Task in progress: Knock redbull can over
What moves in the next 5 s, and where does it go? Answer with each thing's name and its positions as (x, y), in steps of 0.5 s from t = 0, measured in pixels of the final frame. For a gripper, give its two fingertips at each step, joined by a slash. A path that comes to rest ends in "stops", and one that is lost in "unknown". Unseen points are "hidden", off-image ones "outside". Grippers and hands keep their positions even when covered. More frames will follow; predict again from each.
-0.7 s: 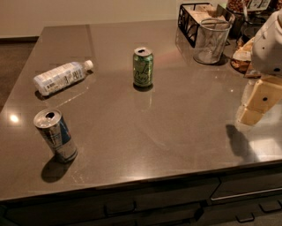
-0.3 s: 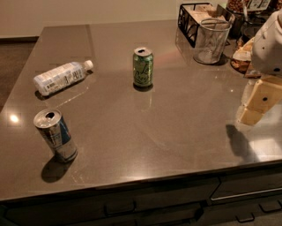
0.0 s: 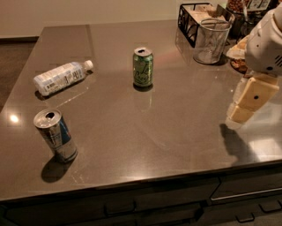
silver and blue Red Bull can: (56, 136) (56, 136) (56, 136) (56, 136) (56, 136) (56, 136) (56, 136) (56, 136) (56, 136) (54, 136) (50, 136)
robot gripper with yellow fingers: (231, 124)/(227, 54) (204, 125)/(207, 55) (176, 133)/(184, 63) (157, 141)/(167, 70) (144, 143)/(155, 73) (122, 147)/(135, 79) (96, 152)/(112, 85) (72, 157)/(91, 92) (52, 158)/(70, 98) (35, 154)/(53, 105) (24, 145)/(41, 111)

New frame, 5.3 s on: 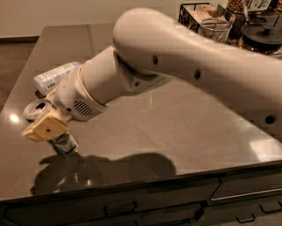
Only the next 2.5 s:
silver and blue Red Bull can: (50, 126) (79, 114) (97, 111) (107, 112) (109, 115) (109, 117)
robot gripper with yellow fingers: (24, 133)/(40, 105) (55, 120)/(65, 98) (77, 118)/(83, 97) (91, 124)/(95, 102) (95, 132)/(99, 97) (97, 137)/(101, 90)

